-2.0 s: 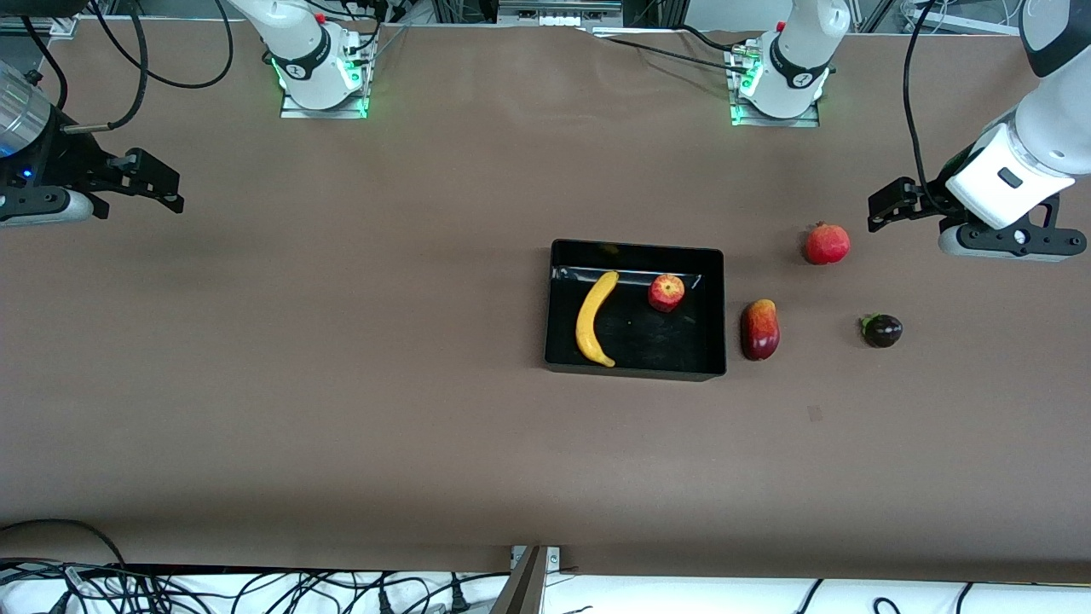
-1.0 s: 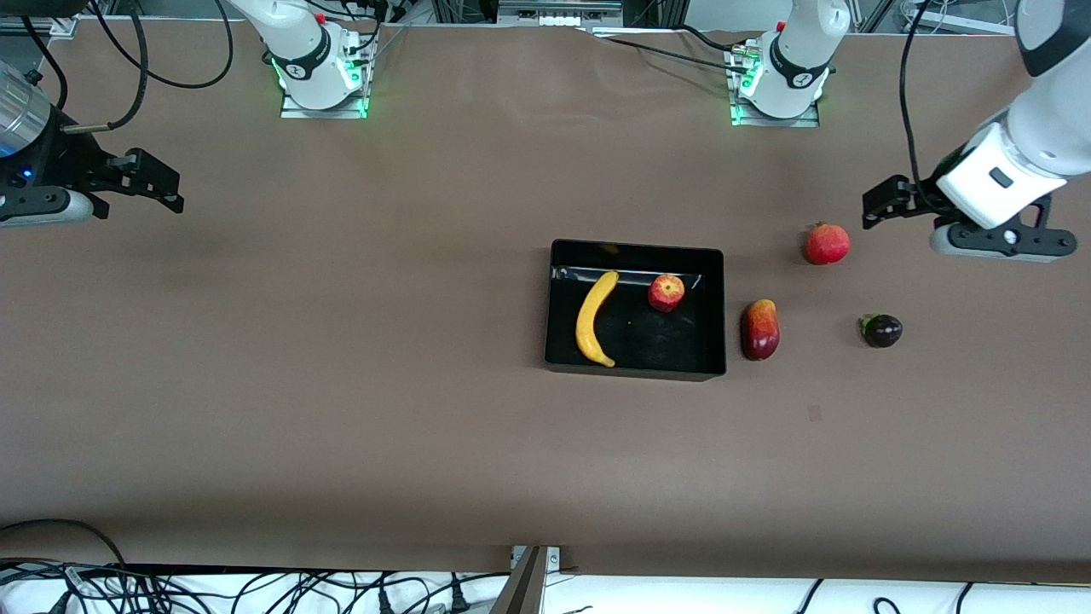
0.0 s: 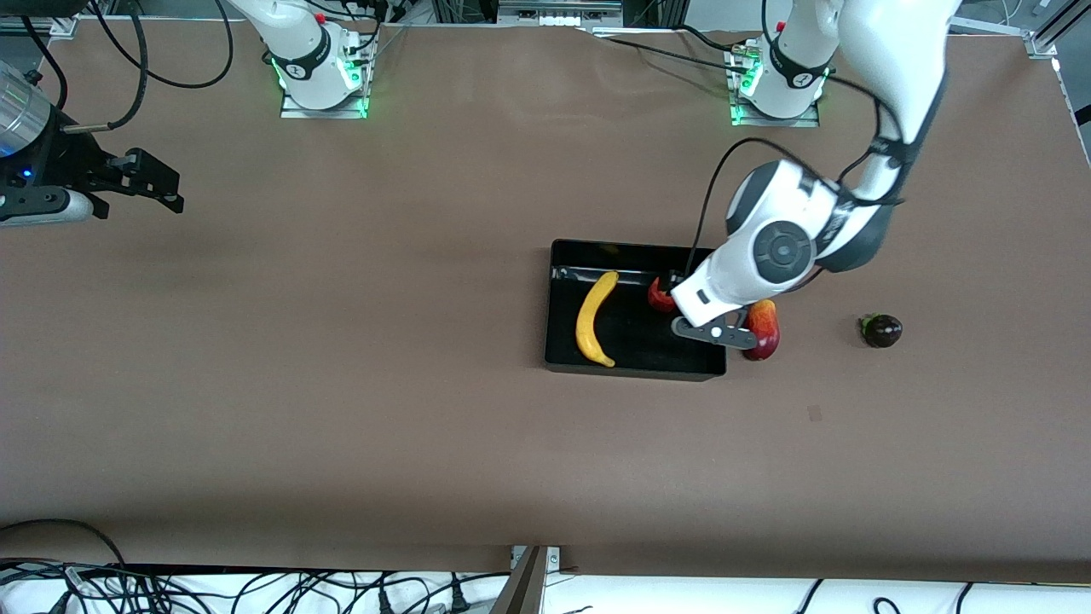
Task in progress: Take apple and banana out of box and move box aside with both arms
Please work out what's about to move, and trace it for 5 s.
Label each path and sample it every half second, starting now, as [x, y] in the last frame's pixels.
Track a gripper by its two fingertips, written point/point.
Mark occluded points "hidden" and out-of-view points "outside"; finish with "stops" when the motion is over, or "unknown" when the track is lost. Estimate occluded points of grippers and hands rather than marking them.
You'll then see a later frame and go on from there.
red-yellow apple: [666, 292] hidden hidden hidden [711, 295] [731, 297] hidden hidden [784, 261] hidden hidden
robot's left gripper: [671, 290]/[718, 300] [651, 288]/[696, 299] [646, 289]/[689, 299] [648, 286]/[679, 293] [663, 285]/[696, 292] [751, 282]/[789, 292] [785, 270]/[818, 280] [767, 255]/[798, 265] [772, 254]/[817, 270] [684, 275]/[732, 292] [582, 298]/[625, 308]

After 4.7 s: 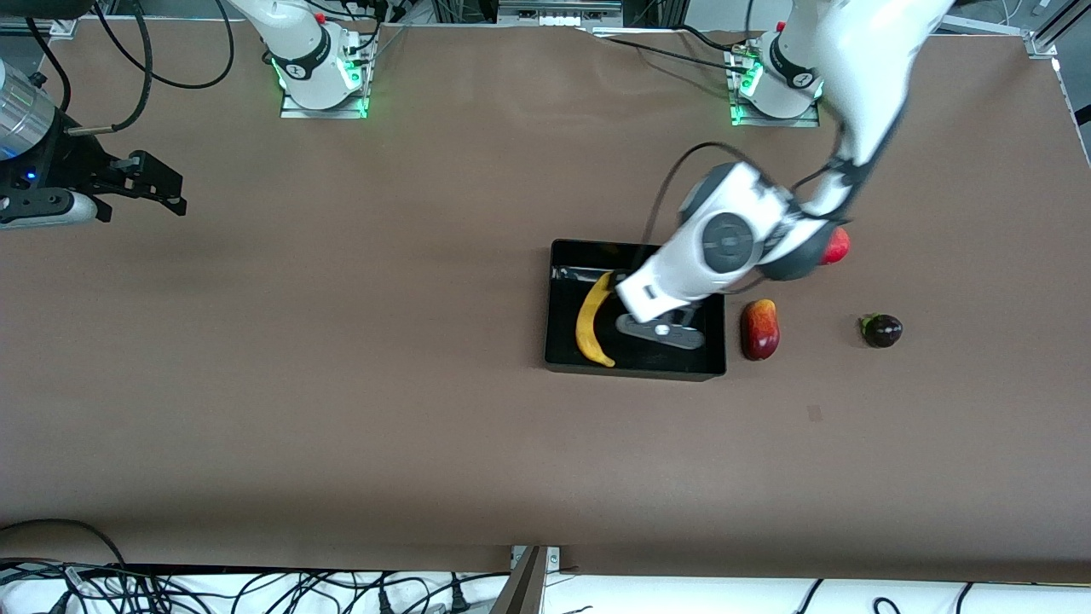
yellow banana: [593, 319] [593, 319] [600, 320] [623, 324] [672, 331] [751, 341] [832, 356] [818, 353] stops
robot's left gripper: [619, 294]/[665, 305] [576, 299]/[619, 307] [578, 298]/[614, 303] [588, 309]/[604, 311] [637, 310]/[656, 310] [741, 321]/[760, 324] [817, 334]/[834, 342] [806, 329]/[836, 345] [843, 311]/[896, 335] [881, 263]/[946, 277] [892, 258]/[958, 251]
robot's right gripper: [121, 221]/[188, 215] [121, 221]/[188, 215] [121, 221]/[188, 215] [121, 221]/[188, 215] [121, 221]/[188, 215] [121, 221]/[188, 215] [121, 221]/[188, 215] [122, 236]/[189, 230] [182, 249]/[246, 236] [304, 268]/[360, 254] [473, 271]/[522, 271]

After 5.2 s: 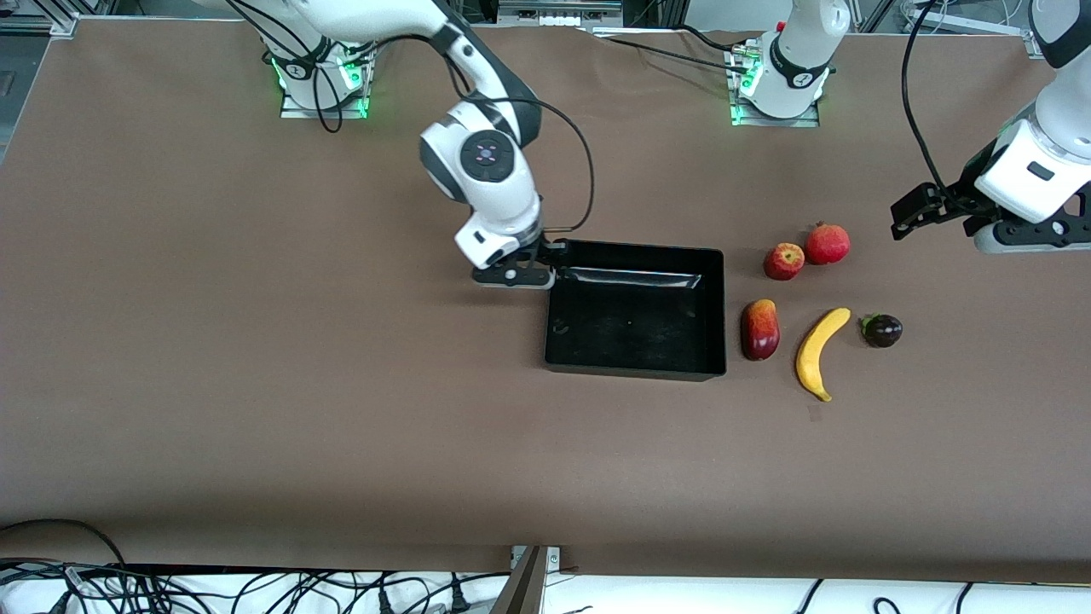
black plastic box: [636, 310] [636, 310] [617, 327] [520, 340] [405, 339] [289, 334] stops
robot's right gripper: [513, 269]/[559, 271] [529, 273]/[565, 276] [543, 282]/[545, 283] [436, 312]/[438, 312] [260, 318]/[262, 318] [213, 312]/[214, 311] [215, 305]/[216, 305] [209, 306]/[226, 304] [184, 313]/[232, 304] [157, 247]/[218, 240] [147, 242]/[211, 230]

